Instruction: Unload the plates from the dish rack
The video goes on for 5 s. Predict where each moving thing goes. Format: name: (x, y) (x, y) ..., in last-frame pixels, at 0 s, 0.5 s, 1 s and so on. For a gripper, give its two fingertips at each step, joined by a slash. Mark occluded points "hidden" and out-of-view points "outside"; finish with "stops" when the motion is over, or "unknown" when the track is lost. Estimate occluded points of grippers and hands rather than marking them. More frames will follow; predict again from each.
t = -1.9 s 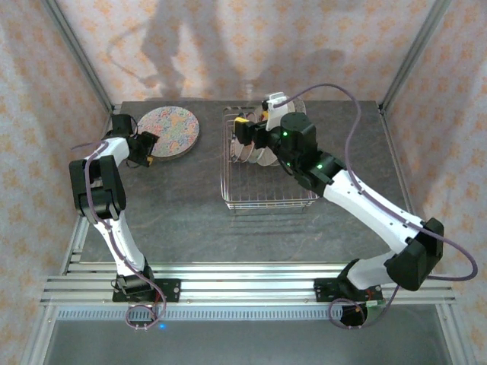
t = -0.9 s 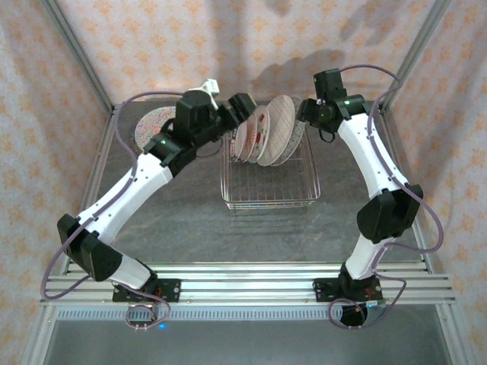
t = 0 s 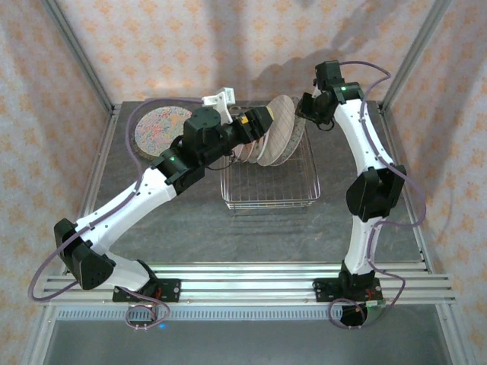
speckled plate: (288, 131) (288, 131) (288, 131) (291, 127) (298, 121) (315, 112) (338, 90) (352, 81) (348, 84) (340, 87) (331, 87)
robot's left gripper: (251, 118)/(269, 111) (251, 118)/(269, 111) (251, 118)/(269, 111) (253, 119)/(271, 111) (262, 121)/(279, 112) (273, 119)/(288, 106) (297, 136)/(307, 115) (318, 125)/(324, 103) (323, 114)/(327, 100) (312, 108)/(314, 101) (306, 105)/(307, 100)
robot's right gripper: (300, 114)/(307, 117) (299, 116)/(303, 118) (303, 117)/(303, 117) (304, 116)/(304, 116) (317, 108)/(317, 108) (334, 103)/(334, 103) (360, 86)/(360, 86) (375, 83)/(375, 83) (375, 89)/(375, 89) (368, 95)/(368, 95) (363, 97)/(363, 97)

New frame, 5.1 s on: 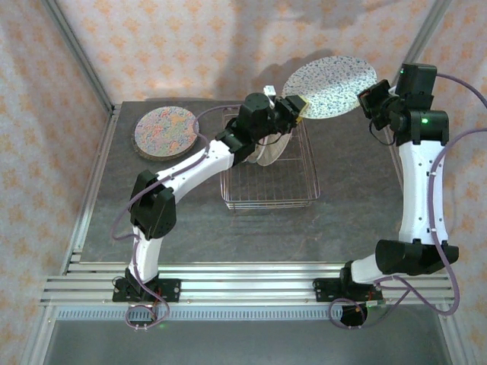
speckled plate: (330, 87) (323, 79) (291, 69) (225, 62) (168, 80) (160, 100) (157, 116) (162, 125) (165, 128) stops
robot's left gripper: (305, 106)/(306, 101) (298, 94)/(298, 93) (268, 86)/(269, 85) (209, 82)/(209, 81) (158, 101)/(157, 100) (148, 122)/(147, 121) (150, 130)/(150, 129) (156, 141)/(156, 140) (157, 142)/(157, 141) (158, 140)/(158, 139) (157, 140)/(157, 136)
robot's right gripper: (362, 98)/(362, 98) (351, 90)/(355, 99) (316, 77)/(325, 93) (258, 72)/(271, 88) (235, 94)/(252, 103) (236, 114)/(252, 112) (233, 124)/(254, 114) (232, 122)/(257, 110) stops

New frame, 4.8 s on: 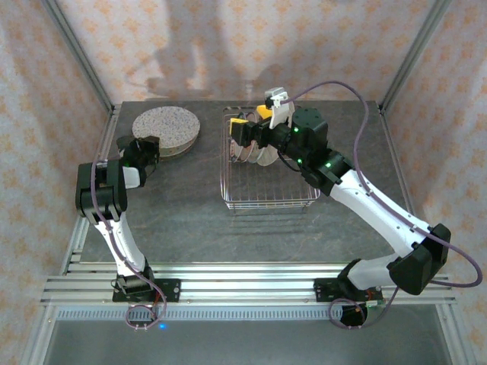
robot's left gripper: (158, 141)/(158, 138) (157, 142)/(157, 137) (156, 148)/(157, 135) (155, 154)/(159, 140) (154, 155)/(158, 139) (152, 157)/(157, 139) (146, 152)/(153, 132) (183, 115)/(194, 95) (244, 120)/(266, 115) (241, 123)/(263, 119) (236, 124)/(259, 120)
robot's right gripper: (233, 121)/(257, 109) (233, 120)/(257, 109) (233, 120)/(257, 109) (234, 120)/(259, 110) (235, 121)/(260, 112) (237, 118)/(263, 110) (254, 107)/(285, 102) (309, 85)/(336, 97) (296, 108)/(318, 116) (286, 114)/(300, 119) (283, 121)/(292, 124)

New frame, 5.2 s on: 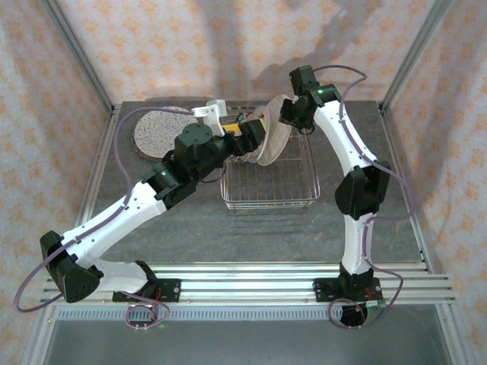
plaid plate: (275, 130) (275, 129) (278, 125) (282, 120) (300, 107) (320, 92) (334, 86) (334, 91) (334, 94) (329, 88) (322, 87)
robot's left gripper: (237, 125)/(261, 121) (238, 125)/(261, 121) (238, 124)/(262, 119) (240, 123)/(262, 117) (256, 125)/(277, 115) (275, 134)/(290, 115) (301, 128)/(309, 106) (308, 124)/(312, 108) (309, 116)/(311, 108) (304, 108)/(304, 105) (296, 101)/(297, 100)
robot's right gripper: (284, 121)/(290, 122) (288, 120)/(288, 120) (288, 118)/(289, 118) (297, 112)/(298, 112) (315, 103)/(316, 103) (343, 91)/(343, 91) (359, 90)/(360, 90) (358, 96)/(359, 96) (358, 100)/(358, 101) (354, 101)/(354, 102) (350, 96)/(359, 110)

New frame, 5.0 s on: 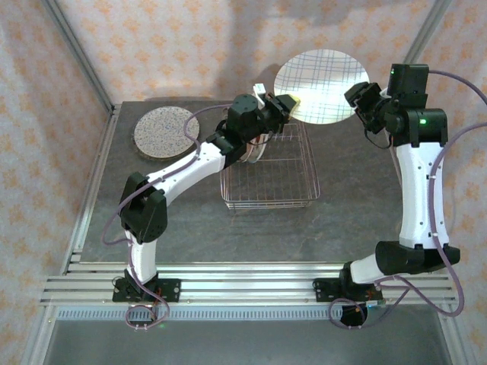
plaid plate: (322, 87) (310, 81) (276, 66) (224, 56) (177, 67) (166, 89) (162, 101) (159, 112) (158, 121) (163, 126) (165, 129)
robot's left gripper: (297, 101)/(297, 99) (289, 98)/(289, 96) (256, 80)/(256, 79) (206, 77)/(206, 76) (164, 89)/(164, 88) (155, 108)/(155, 107) (147, 125)/(147, 124) (147, 129)/(146, 128) (151, 138)/(151, 137) (155, 139)/(155, 138) (156, 143)/(156, 142)
robot's right gripper: (350, 96)/(359, 110) (341, 87)/(355, 103) (305, 87)/(324, 96) (253, 101)/(276, 93) (221, 108)/(248, 89) (217, 109)/(244, 90) (217, 116)/(242, 98) (216, 118)/(242, 102) (214, 117)/(239, 102) stops

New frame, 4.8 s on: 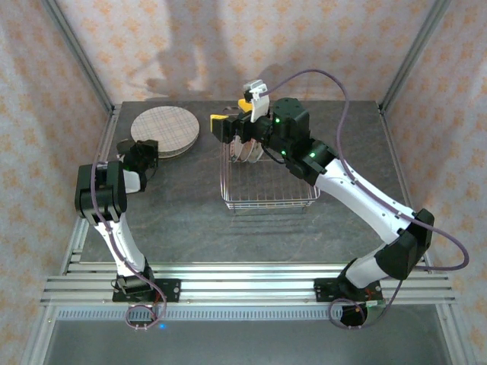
robot's left gripper: (156, 143)/(156, 142) (157, 144)/(157, 142) (157, 146)/(157, 136) (157, 147)/(158, 132) (156, 151)/(159, 135) (154, 157)/(158, 140) (148, 156)/(153, 136) (186, 128)/(198, 108) (219, 140)/(235, 128) (217, 142)/(234, 131) (219, 141)/(239, 134)
robot's right gripper: (213, 117)/(238, 103) (213, 117)/(238, 104) (213, 117)/(239, 103) (214, 116)/(239, 104) (214, 117)/(240, 104) (222, 118)/(250, 109) (247, 99)/(277, 100) (263, 115)/(285, 119) (264, 123)/(277, 126) (263, 125)/(271, 126) (264, 126)/(269, 127)

